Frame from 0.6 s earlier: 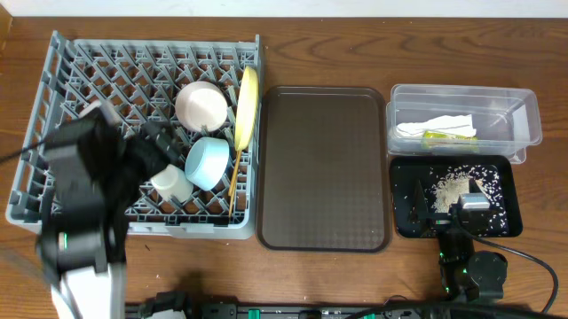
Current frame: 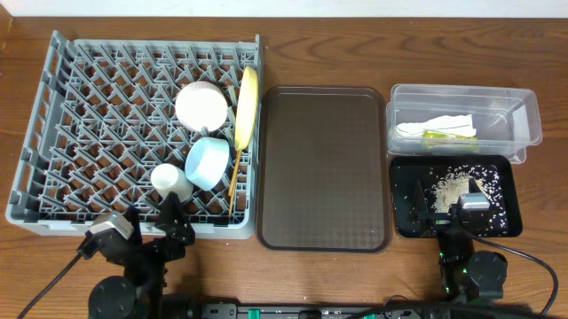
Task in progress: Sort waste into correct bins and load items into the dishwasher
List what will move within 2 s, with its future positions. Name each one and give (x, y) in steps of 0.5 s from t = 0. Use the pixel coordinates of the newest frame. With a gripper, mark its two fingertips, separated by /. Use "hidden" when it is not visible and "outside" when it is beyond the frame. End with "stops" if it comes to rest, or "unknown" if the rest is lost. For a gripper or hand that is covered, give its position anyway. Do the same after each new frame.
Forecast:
robot's left gripper: (136, 209)/(175, 195) (148, 172)/(185, 167) (164, 183)/(204, 180) stops

